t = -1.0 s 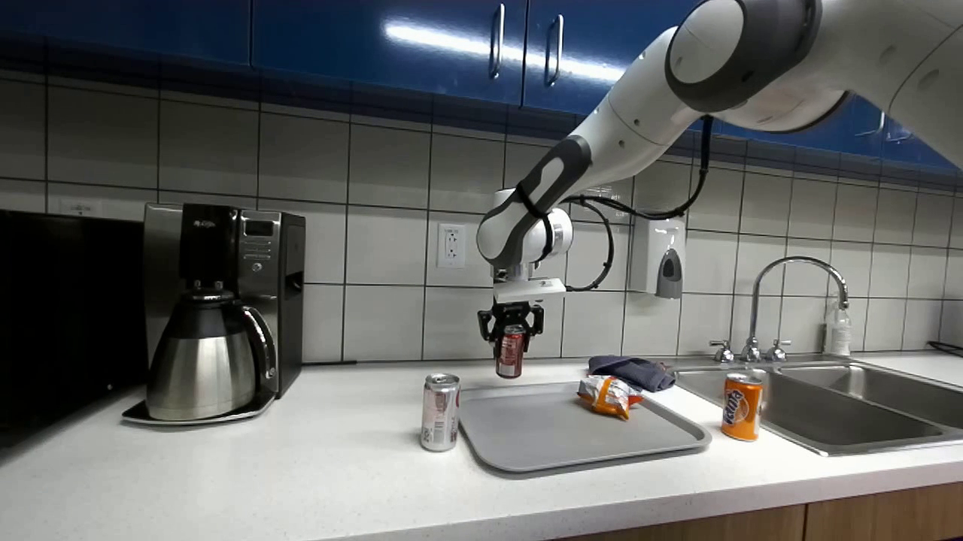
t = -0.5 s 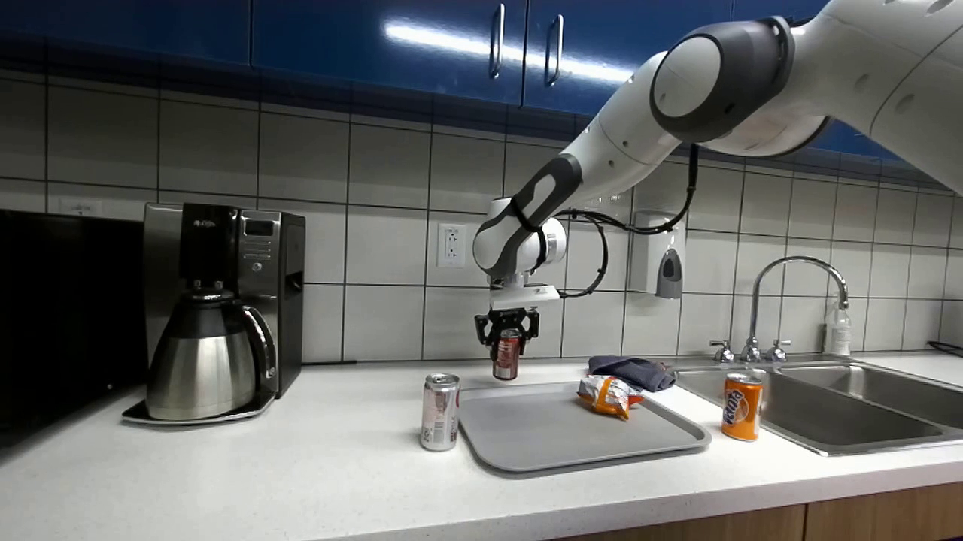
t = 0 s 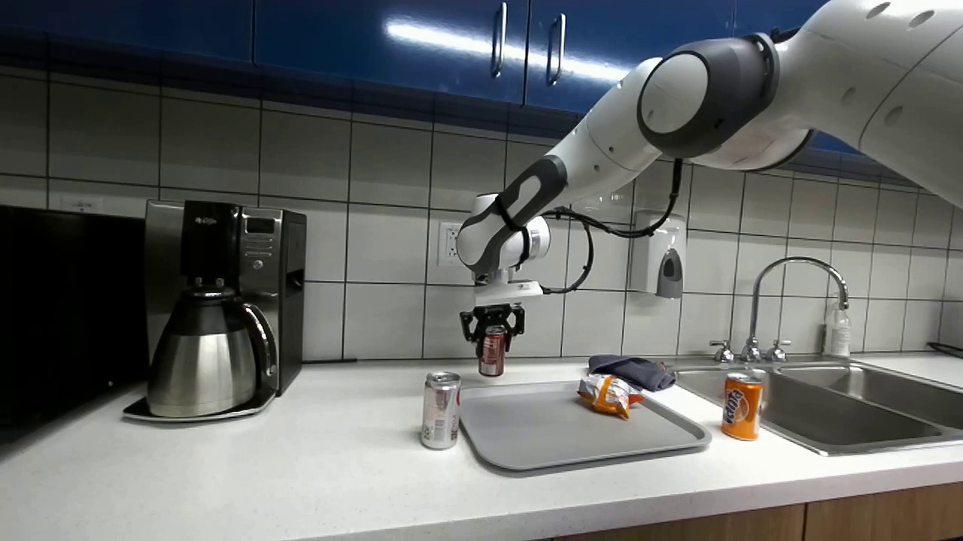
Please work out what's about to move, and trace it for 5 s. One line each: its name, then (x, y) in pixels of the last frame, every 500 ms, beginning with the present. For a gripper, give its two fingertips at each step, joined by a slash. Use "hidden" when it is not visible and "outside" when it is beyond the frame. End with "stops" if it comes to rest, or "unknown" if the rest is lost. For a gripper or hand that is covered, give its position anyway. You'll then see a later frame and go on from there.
gripper: (506, 353)/(481, 357) (514, 357)/(490, 362) (514, 359)/(490, 364) (519, 356)/(486, 363) (520, 353)/(485, 360) (517, 345)/(482, 352) (517, 339)/(482, 345) (529, 342)/(492, 349) (555, 346)/(515, 355) (574, 352)/(531, 361) (591, 358)/(547, 367)

